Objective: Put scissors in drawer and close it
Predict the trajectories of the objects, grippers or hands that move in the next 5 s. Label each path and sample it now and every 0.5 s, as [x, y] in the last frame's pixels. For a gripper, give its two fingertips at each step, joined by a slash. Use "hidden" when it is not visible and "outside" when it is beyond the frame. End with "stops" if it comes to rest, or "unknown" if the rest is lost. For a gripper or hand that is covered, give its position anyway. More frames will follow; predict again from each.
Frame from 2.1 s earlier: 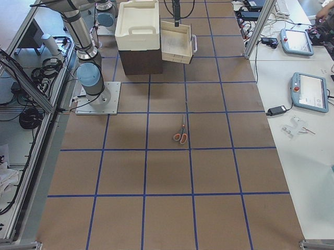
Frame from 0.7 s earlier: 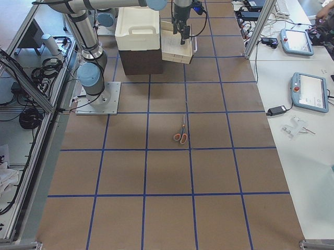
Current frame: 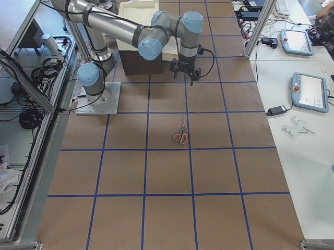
robot's right gripper: [176, 77]/[190, 84] [173, 102]/[189, 106] [175, 118]/[191, 119] [172, 130]/[188, 131] [172, 130]/[187, 132] [173, 129]/[188, 130] [174, 130]/[189, 131] [175, 129]/[189, 130] [176, 129]/[188, 130] [178, 130]/[185, 131] [179, 131]/[185, 131]

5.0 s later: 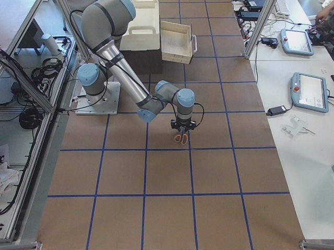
orange-handled scissors: [182, 132] [190, 125] [192, 102] [191, 69] [185, 51] [176, 39] [174, 38] [174, 41] [174, 43] stops
robot's right gripper: [179, 131]/[185, 131] [185, 127]/[192, 127] [192, 105]/[199, 105] [190, 68]/[196, 68] [182, 46]/[188, 46] [173, 37]/[178, 37] [172, 39]/[177, 38] [171, 42]/[176, 42] [171, 44]/[176, 44] [170, 43]/[179, 43] [176, 34]/[189, 35]

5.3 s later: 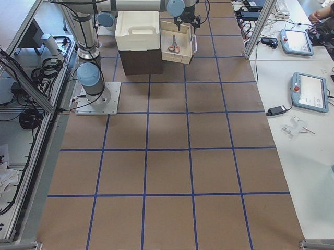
orange-handled scissors: [174, 45] [174, 45] [174, 45] [174, 45] [174, 45] [174, 45] [174, 45] [174, 45] [173, 44] [171, 43] [167, 43]
wooden drawer with white handle: [177, 42] [177, 42] [177, 42] [177, 42] [177, 42] [177, 42] [177, 42] [176, 43] [175, 42] [173, 41] [170, 41]
robot's left gripper: outside outside/[197, 4] [210, 10]/[210, 16] [216, 23]/[217, 31] [212, 36]/[214, 44] [205, 47]/[207, 55] [198, 53]/[199, 61] [195, 54]/[196, 61] [192, 53]/[193, 61] [191, 50]/[192, 58] [189, 47]/[190, 55]
robot's right gripper: [180, 31]/[194, 33] [183, 31]/[195, 38] [183, 28]/[188, 38] [180, 23]/[181, 34] [184, 26]/[184, 37] stops

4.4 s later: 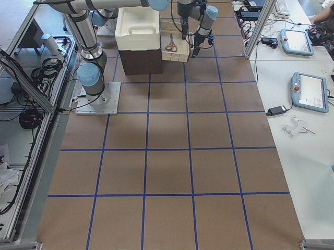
orange-handled scissors: [171, 43] [168, 43] [164, 43] [160, 42] hidden hidden hidden hidden hidden hidden hidden
wooden drawer with white handle: [174, 41] [170, 41] [166, 40] [162, 40] [157, 39] [152, 39] [148, 39] stops
robot's left gripper: [191, 50]/[192, 58] [189, 48]/[190, 55] [186, 45]/[187, 52] [181, 44]/[181, 52] [172, 42]/[171, 51] [165, 40]/[164, 48] [179, 35]/[178, 43] [189, 18]/[189, 26] outside/[177, 7] outside outside

